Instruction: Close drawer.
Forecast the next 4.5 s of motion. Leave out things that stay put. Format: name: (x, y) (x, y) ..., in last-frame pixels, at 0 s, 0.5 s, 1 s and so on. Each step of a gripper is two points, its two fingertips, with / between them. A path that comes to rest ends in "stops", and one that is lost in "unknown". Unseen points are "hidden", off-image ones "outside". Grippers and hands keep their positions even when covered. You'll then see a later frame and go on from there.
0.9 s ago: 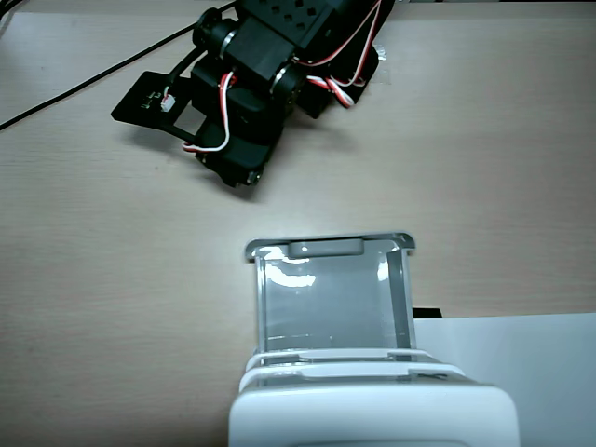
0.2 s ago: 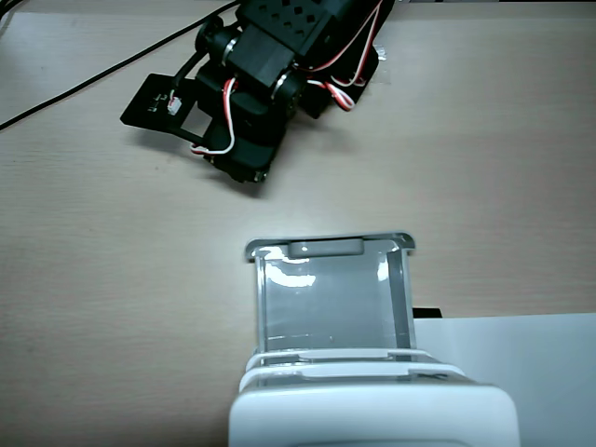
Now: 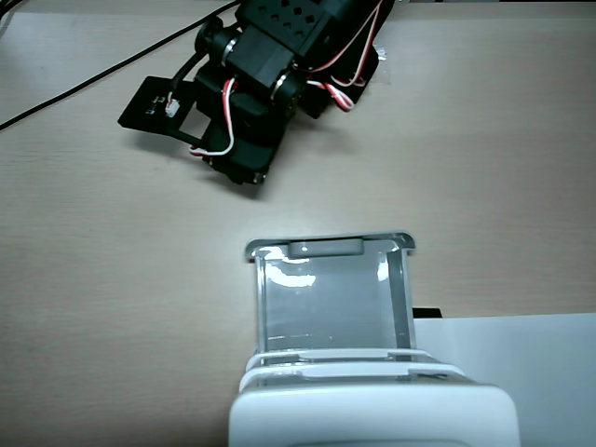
translucent gray drawer: (333, 298) (333, 298) (333, 298) (333, 298) (333, 298) (334, 309) (334, 337) (337, 400) stops
gripper: (240, 182)/(240, 182) (237, 185)/(237, 185) (252, 198)/(252, 198) (264, 205)/(264, 206) (283, 216)/(283, 216) (312, 224)/(312, 224) (318, 266)/(318, 266) (303, 348)/(303, 348) (288, 289)/(288, 289) (270, 238)/(270, 238)

